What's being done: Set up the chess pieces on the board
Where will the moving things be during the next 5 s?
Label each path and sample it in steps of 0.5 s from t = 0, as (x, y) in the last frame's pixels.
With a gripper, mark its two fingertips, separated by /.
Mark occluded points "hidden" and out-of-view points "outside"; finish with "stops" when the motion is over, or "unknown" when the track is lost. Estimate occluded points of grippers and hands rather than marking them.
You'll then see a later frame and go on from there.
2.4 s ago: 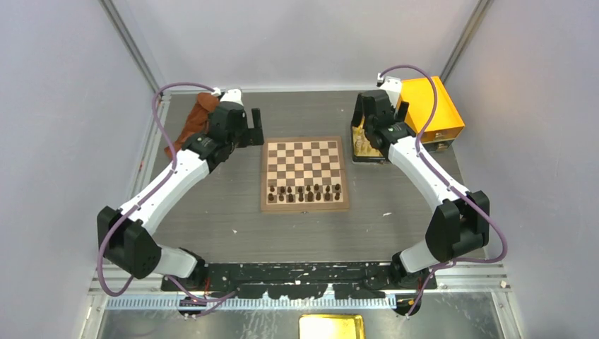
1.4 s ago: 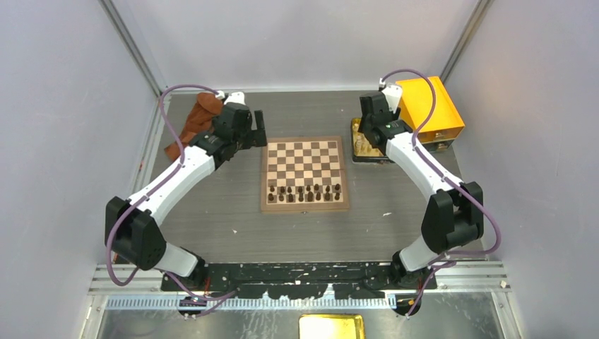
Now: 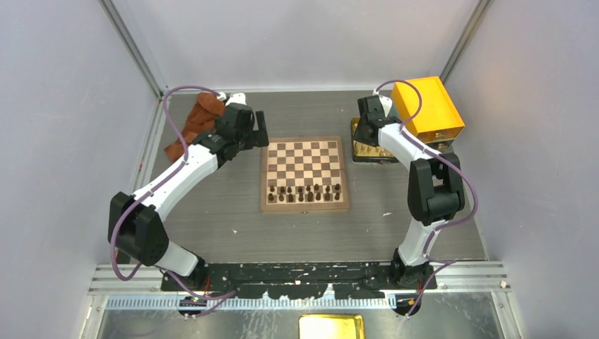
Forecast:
light wooden chess piece: (364, 145) (364, 145) (364, 145) (364, 145) (364, 145) (364, 145) (364, 144) (360, 138) (354, 132) (346, 126) (333, 121)
robot's right gripper: (360, 139)/(368, 141) (359, 141)/(365, 143) (358, 140)/(364, 142) (358, 141)/(362, 143) (358, 141)/(362, 142) (358, 141)/(362, 142) (359, 138)/(362, 139) (360, 133)/(364, 135) (361, 129)/(365, 130) (345, 114)/(350, 115) (330, 113)/(334, 114)

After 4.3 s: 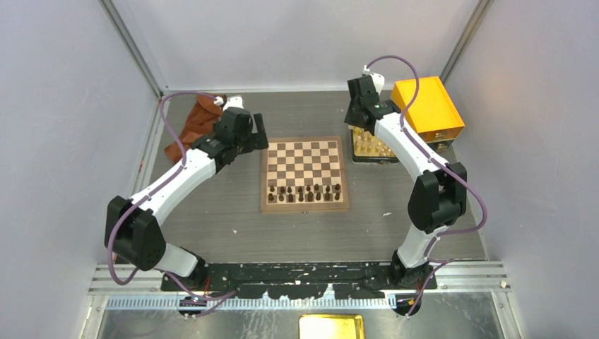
light wooden chess piece: (350, 127) (337, 123) (326, 120) (322, 121) (318, 125) (312, 131) (308, 135) (303, 139) (298, 142) stops
robot's right gripper: (351, 119)/(355, 120) (333, 112)/(338, 113) (325, 111)/(329, 112) (320, 114)/(325, 114) (317, 118)/(321, 118) (310, 127)/(314, 127) (306, 131)/(309, 131) (302, 136)/(306, 136) (296, 138)/(300, 138) stops

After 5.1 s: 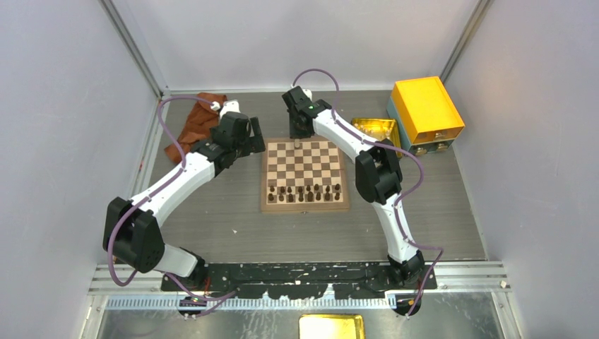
robot's right gripper: (295, 138)/(299, 137) (296, 137)/(300, 137) (298, 138)/(301, 137) (300, 138)/(304, 137) (304, 137)/(308, 137) stops

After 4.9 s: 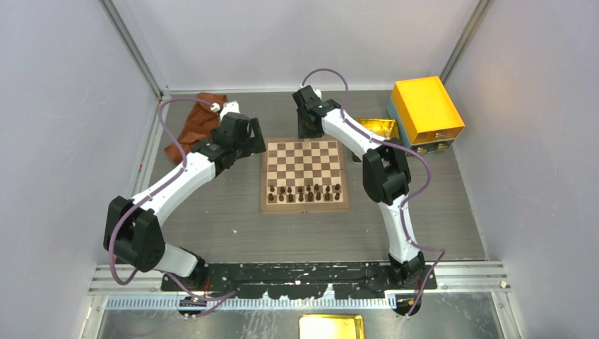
robot's right gripper: (304, 137)/(311, 137) (304, 133)/(311, 133) (302, 126)/(319, 126) (305, 119)/(331, 120) (328, 108)/(353, 112) (352, 113)/(368, 117) (357, 124)/(365, 127) (358, 129)/(364, 131) (358, 135)/(363, 137) stops

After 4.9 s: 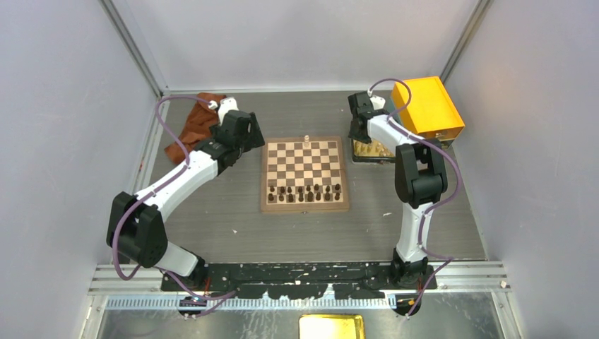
light wooden chess piece: (359, 140) (359, 140) hidden hidden hidden hidden hidden hidden (299, 134) stops
robot's right gripper: (358, 138)/(363, 140) (358, 136)/(363, 138) (359, 136)/(361, 137) (359, 136)/(361, 137) (360, 130)/(363, 131) (345, 121)/(348, 121) (322, 115)/(326, 115) (305, 122)/(308, 122) (295, 127)/(298, 127) (293, 131)/(297, 131) (294, 133)/(298, 133)

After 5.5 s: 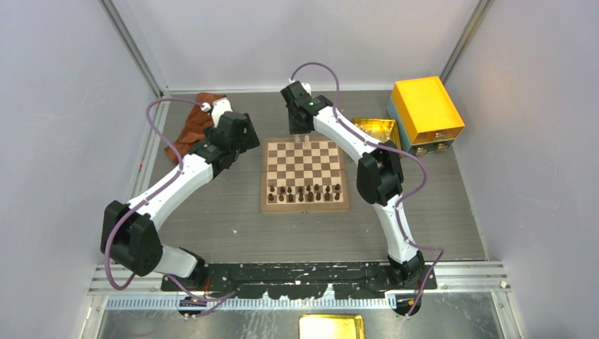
robot's left gripper: (227, 146)/(251, 137) (228, 146)/(252, 138) (228, 146)/(252, 138) (228, 147)/(252, 138) (228, 147)/(252, 139) (229, 148)/(252, 139) (229, 148)/(252, 139) (229, 148)/(253, 139) (230, 147)/(253, 138) (238, 141)/(261, 133) (244, 135)/(266, 127)
robot's right gripper: (295, 132)/(298, 132) (295, 136)/(299, 135) (296, 137)/(299, 137) (295, 138)/(299, 138) (295, 138)/(299, 138) (294, 138)/(300, 138) (294, 139)/(301, 138) (292, 135)/(300, 134) (296, 118)/(304, 117) (358, 109)/(364, 111) (367, 117)/(372, 118)

